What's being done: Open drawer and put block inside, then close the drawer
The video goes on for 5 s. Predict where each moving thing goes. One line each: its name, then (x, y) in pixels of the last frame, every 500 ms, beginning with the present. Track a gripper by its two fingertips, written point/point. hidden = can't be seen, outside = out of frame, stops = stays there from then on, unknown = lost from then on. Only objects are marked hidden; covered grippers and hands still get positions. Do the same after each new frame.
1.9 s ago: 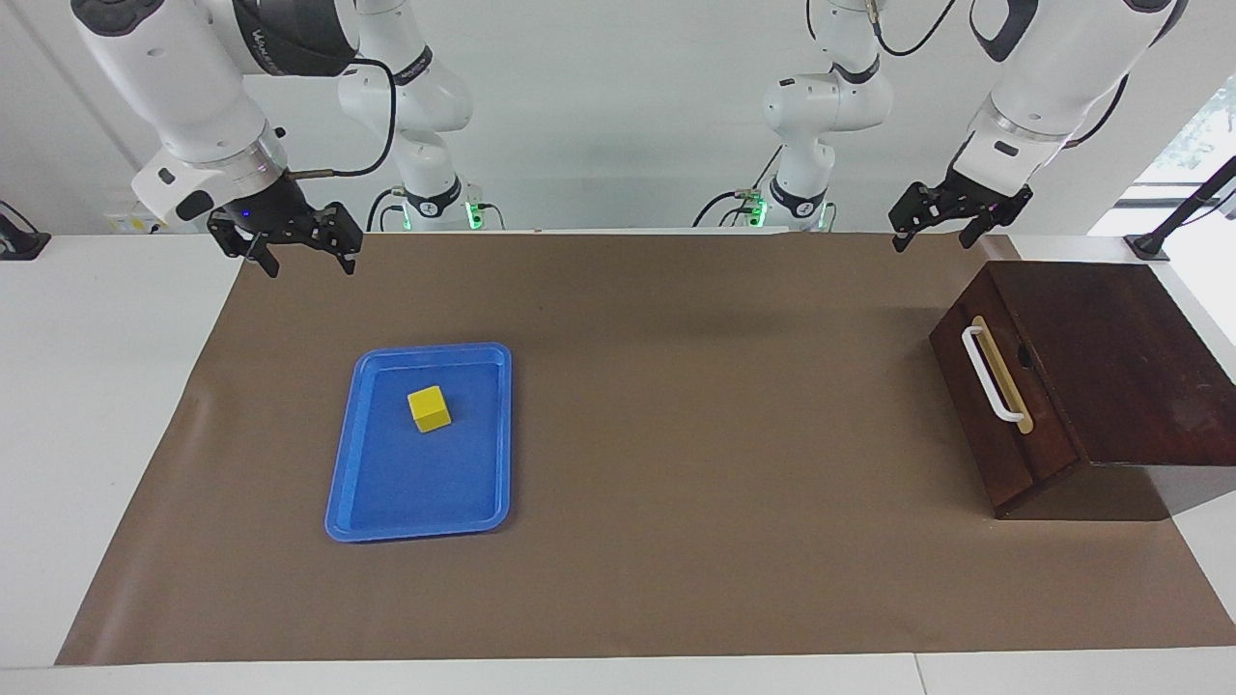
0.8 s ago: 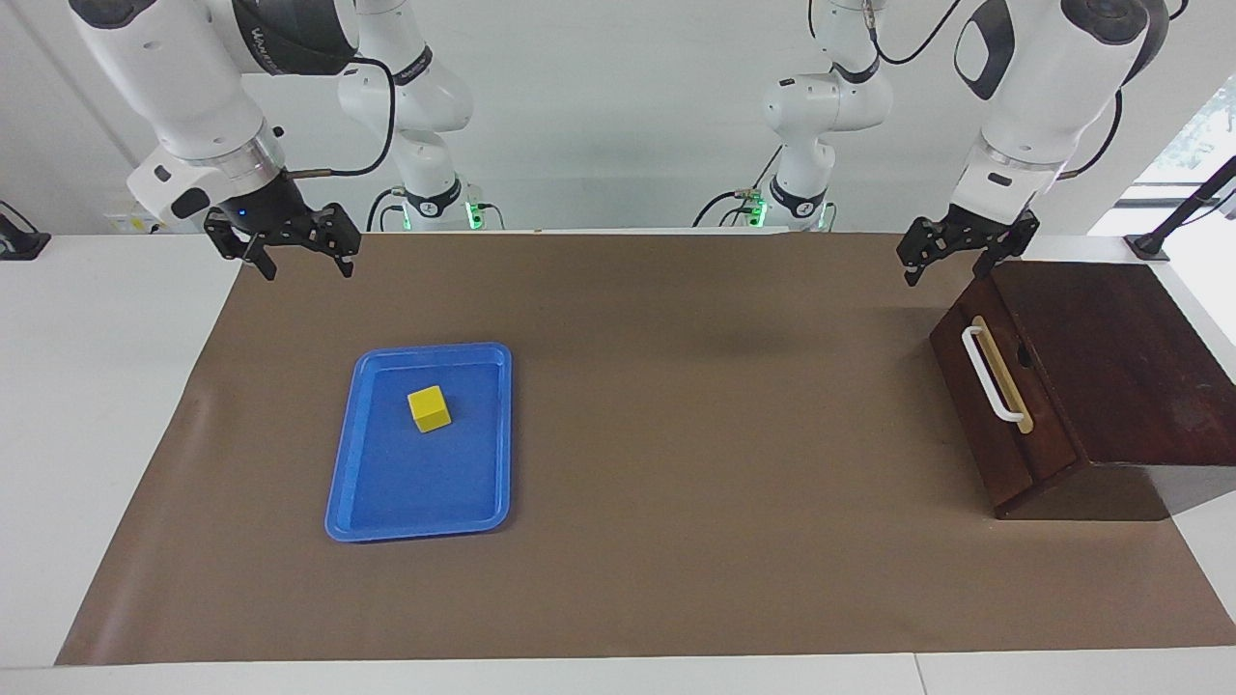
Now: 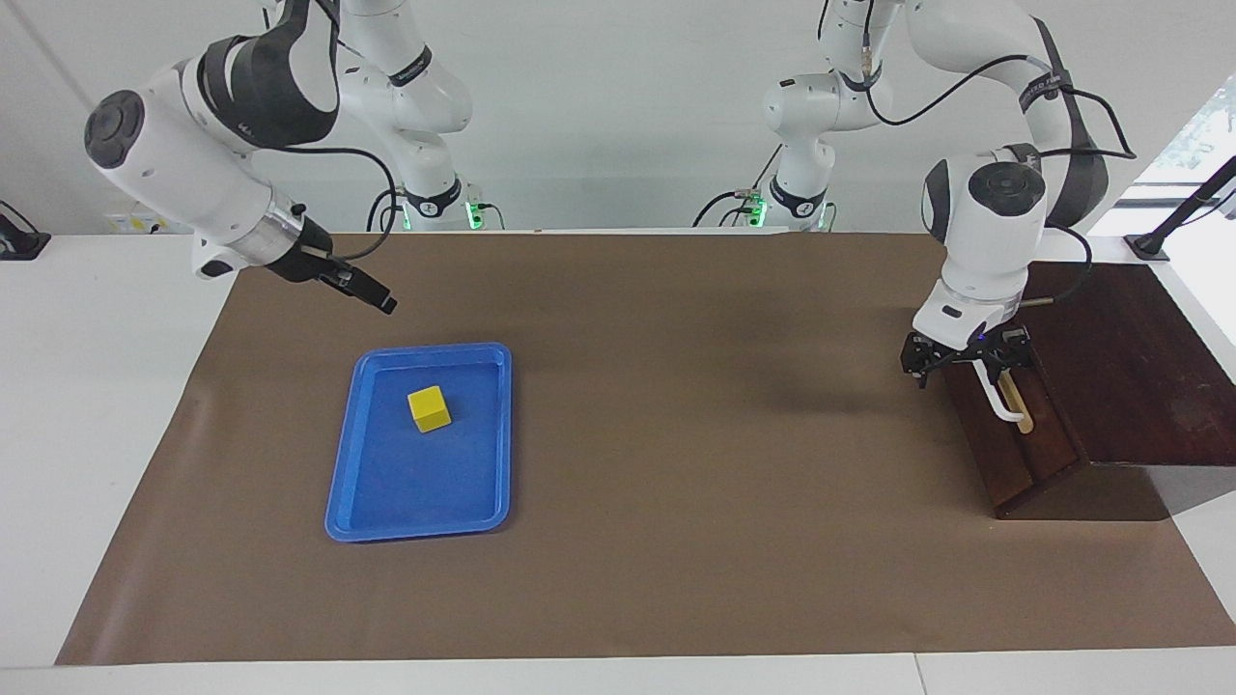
yellow block: (429, 407) (429, 407) (429, 407) (431, 407) (433, 407) (433, 407) (433, 407) (437, 410) (440, 410) (473, 408) (581, 406)
wooden drawer with white handle: (1080, 380) (1075, 380) (1015, 380) (975, 380) (964, 380) stops
robot's left gripper: (926, 383)/(992, 378) (944, 404)/(1008, 399) (891, 410)/(951, 403) (813, 404)/(870, 394) (815, 353)/(873, 333) (742, 311)/(772, 271) (720, 337)/(719, 291) (727, 348)/(714, 303) (735, 356)/(717, 312) (744, 360)/(724, 316) (747, 362)/(726, 318)
robot's right gripper: (349, 287)/(391, 307) (378, 333)/(399, 368) (392, 369)/(410, 408) (400, 387)/(417, 426) (395, 396)/(411, 437) (417, 396)/(438, 436) (414, 397)/(434, 438) (419, 399)/(437, 435) (428, 404)/(440, 427) (451, 397)/(458, 426) (574, 396)/(579, 429)

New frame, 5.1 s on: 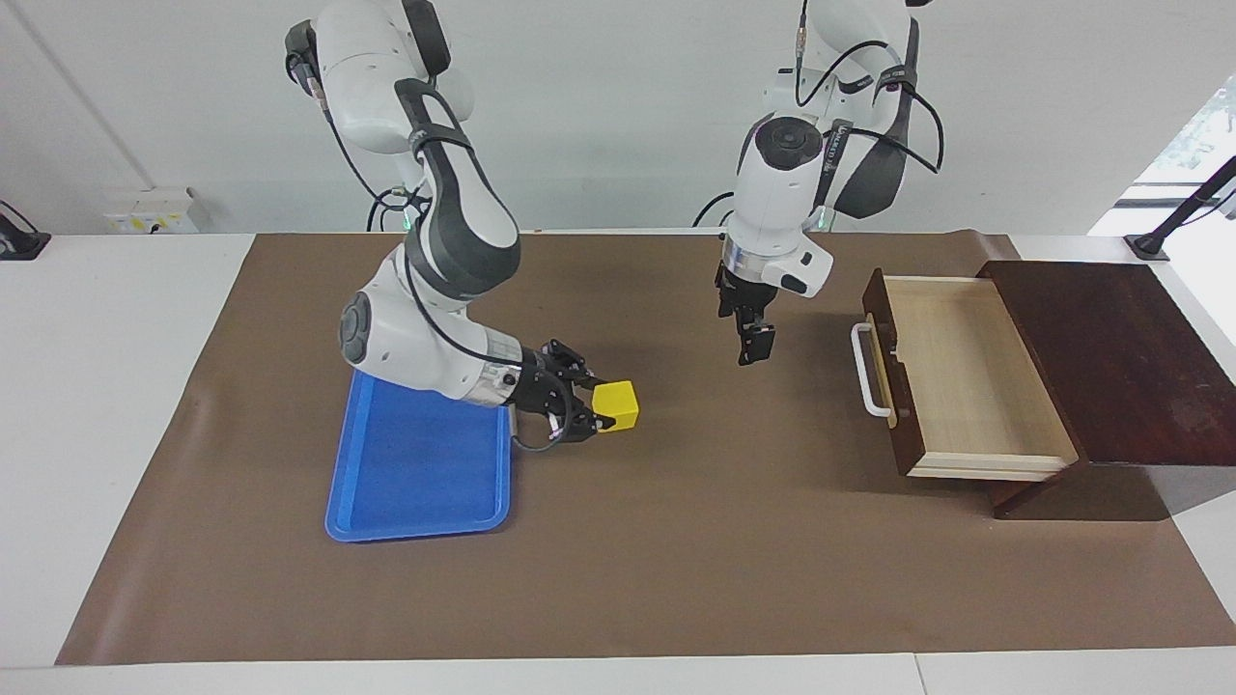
yellow block: (614, 405) (649, 389) (654, 388) (656, 388) (657, 388) (657, 386) (702, 378) (847, 343) (952, 343) (949, 348) (942, 351)
robot's left gripper: (746, 363)/(726, 319) (720, 395)/(702, 347) (692, 412)/(674, 361) (684, 412)/(666, 361) (672, 412)/(657, 369) (670, 409)/(659, 380) (712, 404)/(700, 374) (877, 359)/(869, 327) (957, 369)/(952, 339) (963, 368)/(956, 340) (950, 373)/(943, 346)
robot's right gripper: (603, 391)/(609, 423) (636, 374)/(645, 404) (649, 373)/(656, 403) (648, 373)/(656, 404) (649, 372)/(656, 403) (649, 371)/(656, 402) (624, 367)/(631, 422) (547, 363)/(554, 419) (422, 340)/(460, 369) (306, 343)/(373, 338) (270, 241)/(342, 236)

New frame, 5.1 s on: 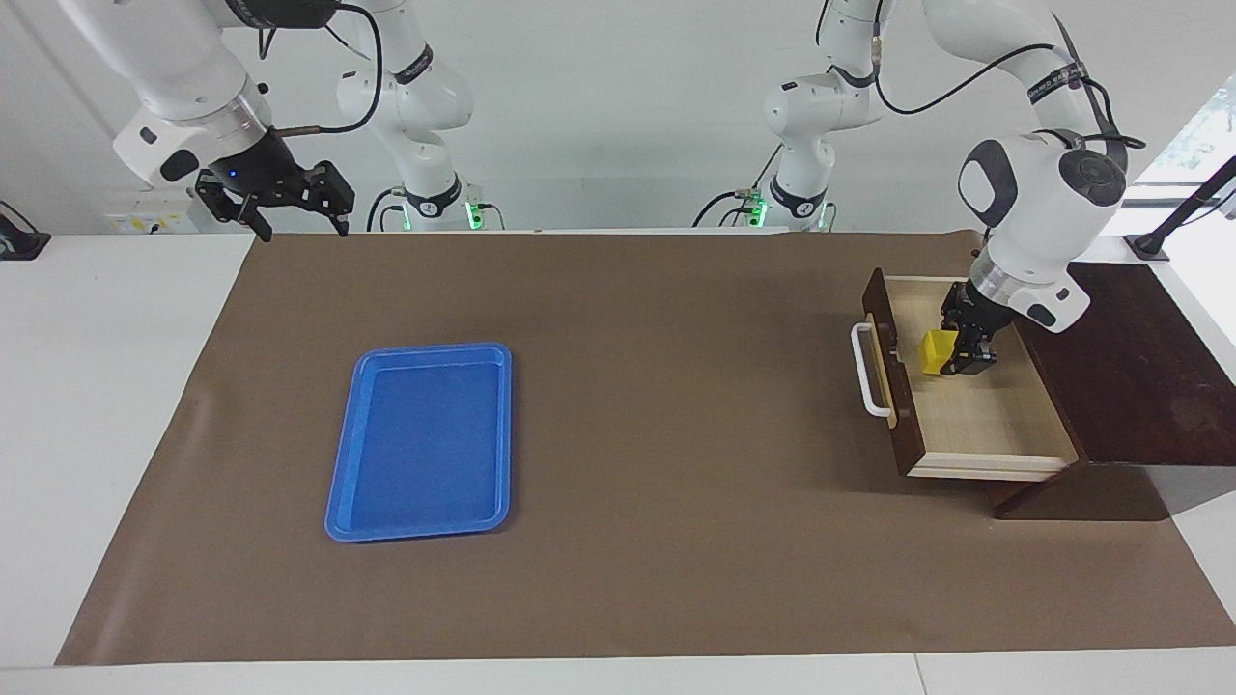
yellow block: (940, 351) (939, 363) (940, 363) (949, 363) (998, 363) hidden hidden hidden hidden hidden hidden
wooden drawer with white handle: (964, 380) (964, 380) (964, 380) (973, 380) (1019, 380) (1080, 380) stops
robot's left gripper: (949, 372)/(942, 346) (924, 374)/(913, 326) (886, 380)/(878, 331) (897, 384)/(890, 335) (947, 383)/(934, 335) (1020, 379)/(1005, 332) (1005, 373)/(998, 326) (916, 320)/(961, 290) (883, 295)/(936, 279) (868, 286)/(924, 274) (873, 282)/(929, 270)
robot's right gripper: (270, 238)/(341, 233) (266, 267)/(335, 264) stops

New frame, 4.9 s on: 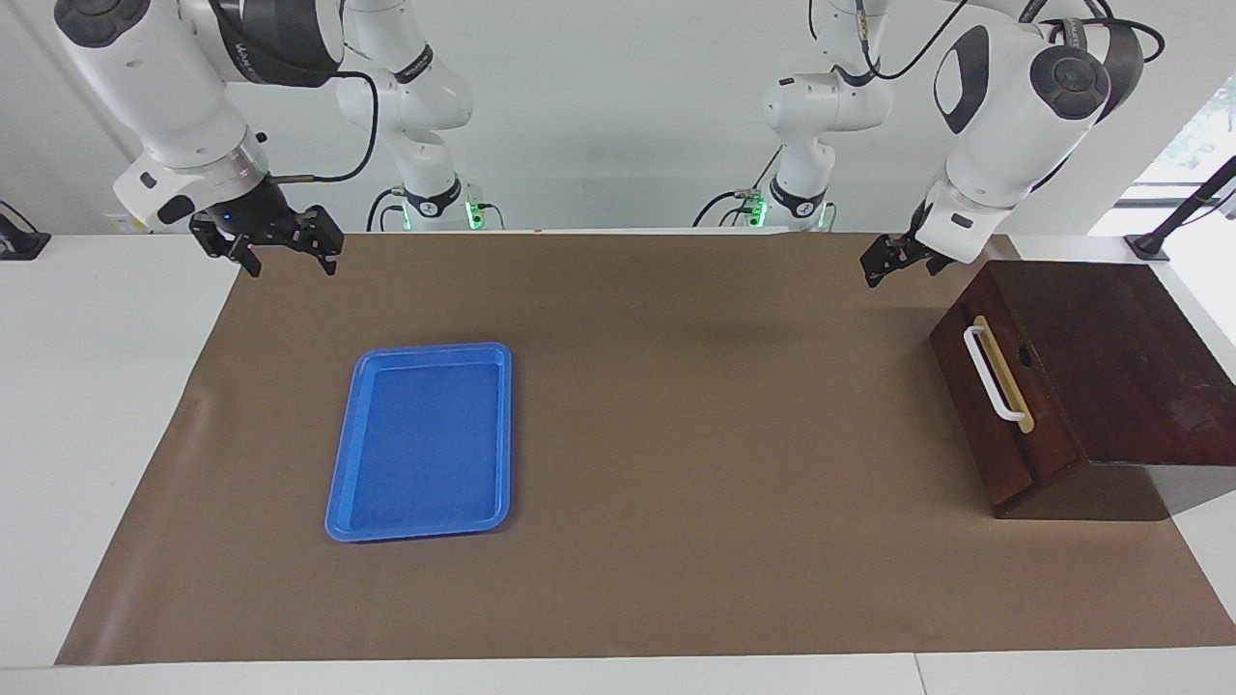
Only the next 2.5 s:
robot's left gripper: (874, 282)/(930, 271) (878, 268)/(936, 258) (888, 264)/(946, 255) stops

